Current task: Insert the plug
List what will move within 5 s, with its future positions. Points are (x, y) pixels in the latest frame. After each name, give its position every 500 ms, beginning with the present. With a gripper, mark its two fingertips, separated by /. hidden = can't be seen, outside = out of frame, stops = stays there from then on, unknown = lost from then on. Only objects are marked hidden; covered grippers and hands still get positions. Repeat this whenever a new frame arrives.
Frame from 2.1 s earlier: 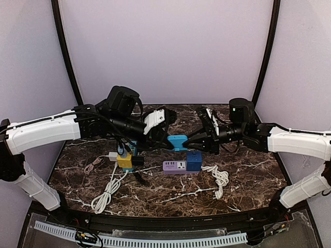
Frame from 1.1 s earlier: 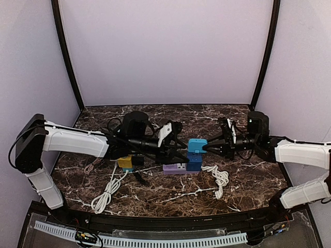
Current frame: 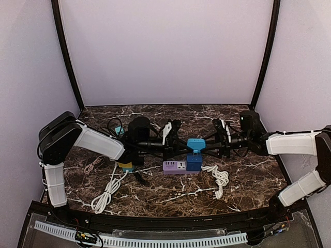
robot's right gripper: (201, 151)/(200, 142) (198, 152)/(198, 142) (198, 153)/(198, 144) (200, 152)/(200, 144) (199, 148)/(199, 146) (198, 148)/(198, 146) (198, 149)/(197, 147) (198, 150)/(197, 147) (198, 151)/(197, 148) (198, 153)/(198, 151) (197, 150)/(197, 147)

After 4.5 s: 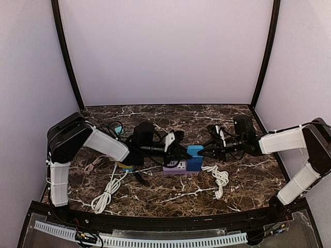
light blue plug adapter: (195, 151) (196, 150) (197, 149) (197, 148) (198, 147) (198, 147) (199, 146) (198, 148) (196, 151) (197, 153) (198, 146)
purple power strip: (181, 167) (182, 165) (183, 164) (184, 163) (185, 163) (185, 162) (186, 161) (184, 164) (182, 169) stops
robot's left gripper: (190, 153)/(190, 154) (189, 150)/(189, 151) (191, 150)/(191, 151) (191, 150)/(191, 151) (190, 145)/(192, 158) (190, 148)/(193, 164) (195, 146)/(197, 161) (196, 152)/(197, 160) (191, 158)/(192, 166) (191, 157)/(192, 165) (192, 152)/(193, 163)
robot's right gripper: (198, 153)/(198, 151) (197, 150)/(197, 148) (198, 158)/(197, 151) (198, 149)/(198, 143) (198, 147)/(198, 145) (199, 146)/(200, 144) (200, 145)/(200, 143) (200, 146)/(200, 144) (197, 152)/(197, 150) (197, 157)/(198, 154) (199, 145)/(200, 142)

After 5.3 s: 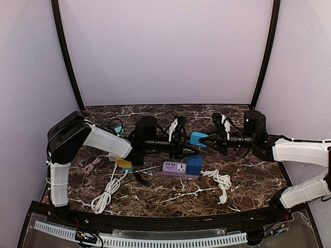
robot's left gripper: (195, 142)/(197, 150) (197, 143)/(198, 144) (197, 143)/(197, 146) (196, 146)/(196, 148) (196, 145)/(196, 149) (193, 143)/(194, 150) (194, 143)/(194, 144) (194, 143)/(194, 144) (194, 143)/(194, 143) (192, 141)/(194, 151) (192, 143)/(193, 151)
robot's right gripper: (200, 140)/(200, 137) (199, 140)/(200, 137) (199, 141)/(200, 138) (199, 140)/(199, 137) (199, 140)/(200, 137) (201, 141)/(201, 139) (199, 142)/(199, 139) (198, 148)/(198, 142) (197, 147)/(197, 145) stops

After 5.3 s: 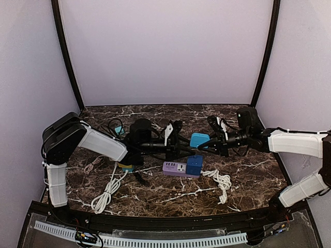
light blue plug adapter: (200, 141) (200, 143) (200, 144) (200, 145) (200, 146) (199, 149) (197, 151) (196, 153) (196, 153) (193, 156) (190, 156)
robot's left gripper: (193, 144)/(193, 150) (193, 144)/(194, 149) (193, 147)/(193, 147) (193, 147)/(193, 148) (193, 146)/(193, 149) (190, 146)/(192, 161) (188, 151)/(189, 166) (188, 153)/(189, 167) (188, 153)/(189, 167) (188, 153)/(189, 166) (186, 156)/(187, 167)
robot's right gripper: (199, 148)/(199, 145) (199, 150)/(199, 148) (199, 154)/(198, 148) (198, 153)/(198, 147) (198, 151)/(198, 148) (198, 152)/(198, 150) (195, 156)/(195, 153) (195, 157)/(195, 154) (196, 158)/(196, 155) (192, 160)/(193, 157) (190, 162)/(191, 159)

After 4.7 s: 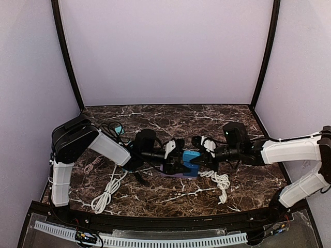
robot's left gripper: (188, 154)/(189, 166) (184, 158)/(184, 169) (185, 153)/(184, 162) (185, 155)/(185, 156) (185, 154)/(185, 155) (185, 153)/(185, 154) (185, 152)/(185, 153) (184, 150)/(185, 163) (186, 152)/(187, 166) stops
robot's right gripper: (191, 162)/(191, 159) (188, 161)/(189, 158) (188, 161)/(189, 158) (188, 161)/(189, 159) (192, 164)/(194, 158) (194, 161)/(196, 155) (190, 153)/(191, 150) stops

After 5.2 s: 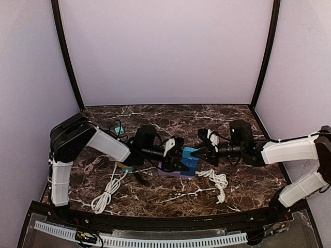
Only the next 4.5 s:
robot's left gripper: (187, 156)/(187, 165) (187, 156)/(187, 164) (186, 156)/(186, 165) (186, 156)/(186, 165) (186, 154)/(185, 168) (189, 143)/(189, 161) (180, 98)/(186, 118) (100, 78)/(112, 89) (101, 117)/(108, 125) (116, 130)/(123, 141)
robot's right gripper: (191, 154)/(192, 152) (191, 157)/(191, 154) (189, 155)/(190, 152) (190, 163)/(192, 156) (192, 164)/(196, 152) (194, 157)/(200, 144) (198, 132)/(207, 123) (199, 122)/(209, 117) (189, 127)/(201, 121) (183, 132)/(196, 126)

